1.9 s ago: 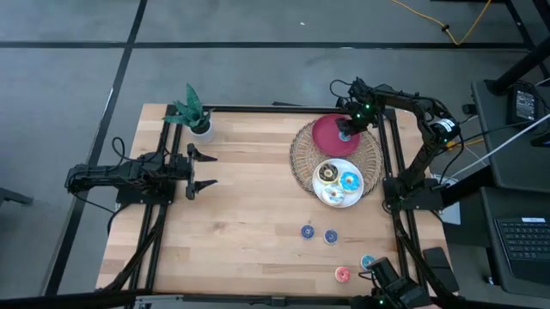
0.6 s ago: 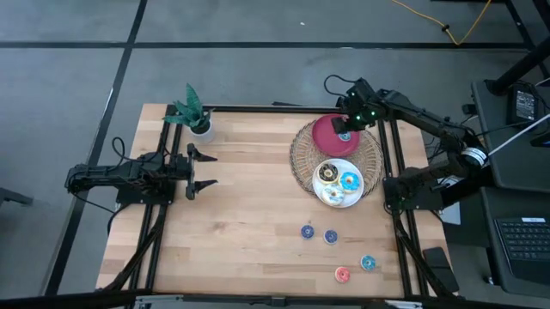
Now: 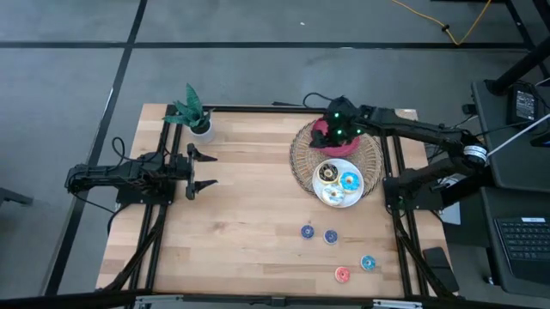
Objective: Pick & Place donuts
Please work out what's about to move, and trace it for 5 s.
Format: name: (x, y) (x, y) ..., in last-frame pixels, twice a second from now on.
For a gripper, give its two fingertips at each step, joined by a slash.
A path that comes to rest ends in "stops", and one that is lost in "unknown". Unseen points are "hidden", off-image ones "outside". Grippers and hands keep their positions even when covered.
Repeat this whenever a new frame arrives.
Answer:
robot's right gripper: (309, 147)/(318, 147) (287, 166)/(296, 163) (291, 200)/(298, 191) (310, 234)/(313, 222) (334, 260)/(335, 246) (357, 280)/(357, 266) (367, 280)/(367, 266) (367, 275)/(367, 261) (368, 272)/(368, 259) (368, 272)/(368, 261) (368, 269)/(368, 266)

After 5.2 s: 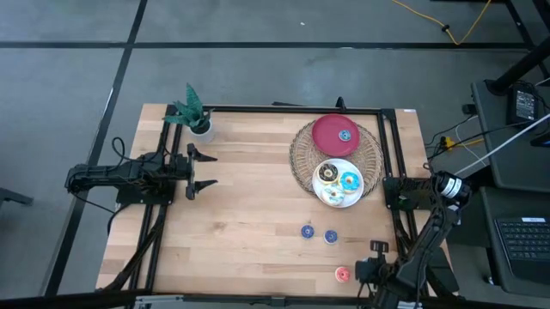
small teal frosted donut: (369, 265) (362, 263) (352, 265) (345, 270) hidden hidden hidden (389, 258) (377, 185) (323, 90) (268, 60)
robot's right gripper: (368, 269)/(368, 268) (368, 264)/(368, 263) (354, 267)/(353, 266) (344, 282)/(344, 281) (328, 289)/(327, 288) outside outside (382, 307)/(379, 307) (386, 187)/(385, 186) (327, 85)/(327, 85) (261, 58)/(262, 57)

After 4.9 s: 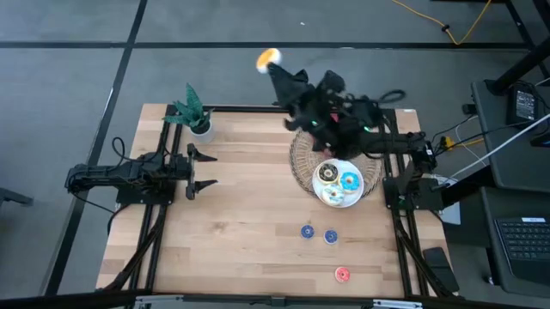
small teal frosted donut: (269, 61) (264, 56) (263, 64) (269, 94) hidden hidden hidden hidden hidden hidden hidden
robot's right gripper: (269, 60)/(269, 60) (257, 52)/(257, 52) (260, 62)/(261, 62) (267, 97)/(268, 97) (280, 130)/(280, 130) (300, 146)/(300, 146) (310, 135)/(310, 134) (321, 125)/(321, 125) (331, 124)/(331, 123) (335, 129)/(335, 129) (335, 130)/(336, 127)

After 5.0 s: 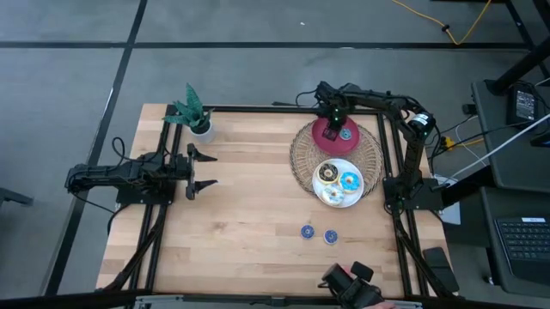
robot's right gripper: (335, 130)/(336, 127) (333, 126)/(337, 119) (318, 124)/(323, 116) (294, 140)/(302, 131) (284, 162)/(293, 152) (278, 180)/(287, 169) (300, 199)/(308, 189) (324, 217)/(333, 208) (342, 234)/(352, 224) (353, 246)/(363, 237) (358, 261)/(368, 253)

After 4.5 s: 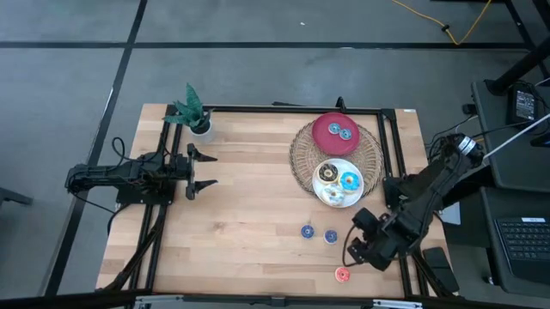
robot's right gripper: (353, 246)/(363, 237) (358, 261)/(368, 253) (352, 272)/(361, 262) (345, 276)/(353, 266) (342, 276)/(349, 265) (341, 276)/(348, 266) (343, 275)/(346, 270) (347, 276)/(348, 273) (345, 272)/(345, 269) (337, 260)/(337, 256) (330, 243)/(330, 240)

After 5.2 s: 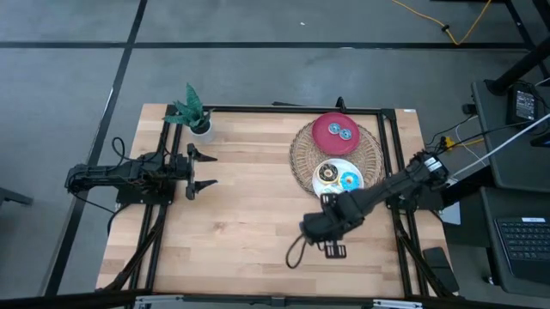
robot's right gripper: (327, 233)/(327, 230) (318, 206)/(318, 204) (312, 181)/(312, 179) (303, 157)/(304, 155) (298, 135)/(299, 133) (312, 128)/(313, 127) (323, 131)/(325, 129) (333, 134)/(335, 133) (340, 139)/(341, 138) (345, 144)/(347, 142) (345, 143)/(347, 142)

